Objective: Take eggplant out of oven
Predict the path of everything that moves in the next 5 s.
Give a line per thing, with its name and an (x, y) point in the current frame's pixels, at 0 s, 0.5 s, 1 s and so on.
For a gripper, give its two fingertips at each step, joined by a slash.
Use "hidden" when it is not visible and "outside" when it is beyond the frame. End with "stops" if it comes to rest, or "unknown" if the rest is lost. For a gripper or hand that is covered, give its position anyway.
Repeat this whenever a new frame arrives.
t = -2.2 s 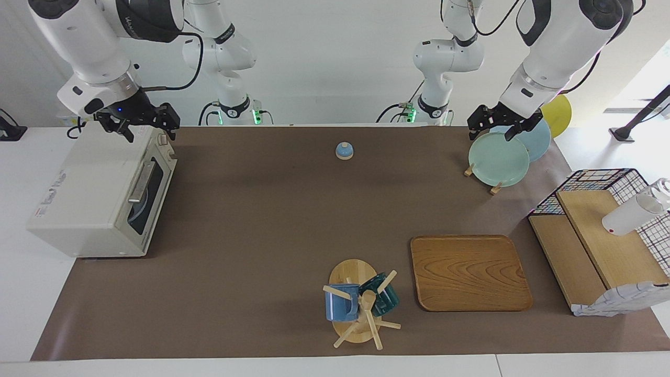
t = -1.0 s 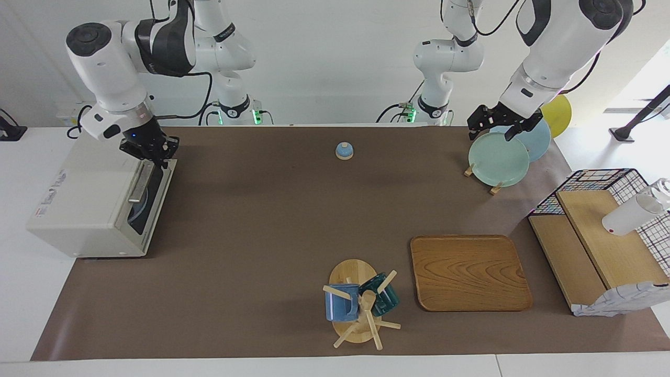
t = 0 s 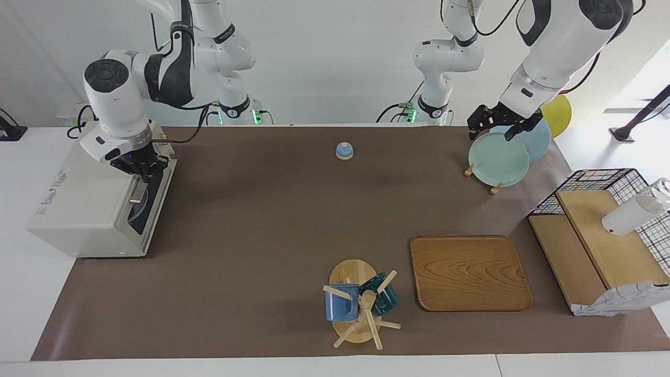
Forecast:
oven door with glass window: (149, 198) (154, 198) (174, 205) (182, 212) stops
light blue plate: (147, 205) (147, 205) (147, 205) (147, 205) (149, 205) (150, 205) (150, 205) (150, 205) (150, 205) (181, 202) (219, 198)
dark purple eggplant: hidden hidden (139, 200) (152, 199) (157, 199) (158, 200) (158, 200) (158, 200) (158, 200) (183, 199) (212, 197)
robot's right gripper: (146, 180)/(146, 180) (162, 184)/(162, 184) (199, 205)/(200, 205) (212, 216)/(213, 216) (218, 210)/(219, 210) (181, 190)/(200, 192) (179, 195)/(196, 195) (176, 199)/(192, 197) (178, 200)/(187, 199) (182, 198)/(182, 198) (230, 192)/(231, 192)

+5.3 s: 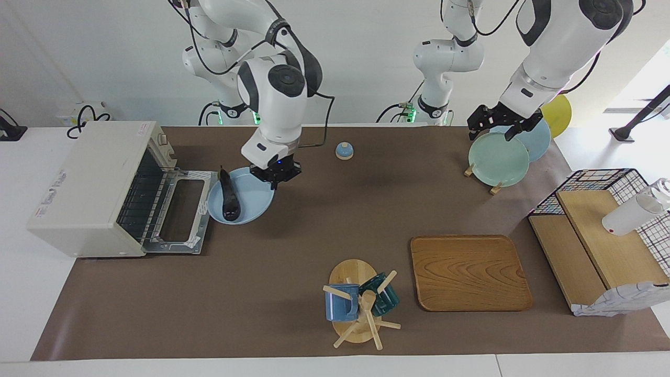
oven door with glass window: (182, 212) (182, 212) (182, 212) (182, 212) (182, 212) (182, 212) (182, 212) (180, 210) (165, 201) (153, 198) (150, 198)
light blue plate: (241, 196) (315, 208) (344, 207) stops
dark purple eggplant: (229, 196) (304, 207) (332, 206) (340, 209) (347, 211) (346, 212) (345, 212) (345, 212) (345, 212) (345, 212) (353, 215)
robot's left gripper: (473, 138)/(506, 138) (473, 138)/(506, 138) (473, 138)/(506, 138) (476, 138)/(509, 138) (473, 144)/(506, 144) (398, 168)/(430, 169) (346, 199)/(375, 201) (333, 211)/(361, 213) (329, 213)/(356, 215) (332, 214)/(356, 215) (340, 216)/(349, 217)
robot's right gripper: (272, 188)/(273, 188) (348, 202)/(348, 202) (371, 203)/(372, 203) (356, 205)/(367, 205) (270, 208)/(271, 208) (231, 213)/(232, 213) (216, 212)/(217, 212) (210, 211)/(212, 211) (176, 187)/(178, 187) (155, 175)/(159, 175) (155, 172)/(163, 172)

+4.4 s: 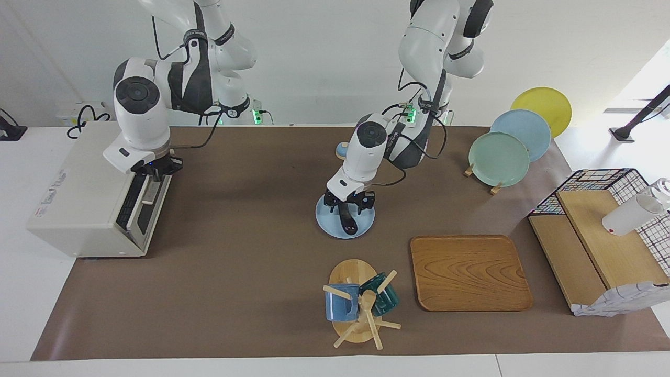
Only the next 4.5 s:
dark purple eggplant: (345, 212) (345, 214) (377, 220) (463, 244) (475, 271) (471, 272) stops
robot's left gripper: (331, 213)/(357, 215) (339, 216)/(348, 216) (367, 218)/(377, 219) (455, 241)/(465, 241) (467, 268)/(477, 267) (462, 269)/(478, 269) (464, 254)/(496, 254) (488, 190)/(522, 188) (488, 137)/(522, 136) (484, 140)/(517, 138)
robot's right gripper: (155, 178)/(159, 178) (155, 173)/(163, 173) (157, 171)/(169, 171) (150, 158)/(182, 157) (144, 155)/(180, 153) (141, 157)/(178, 155) stops

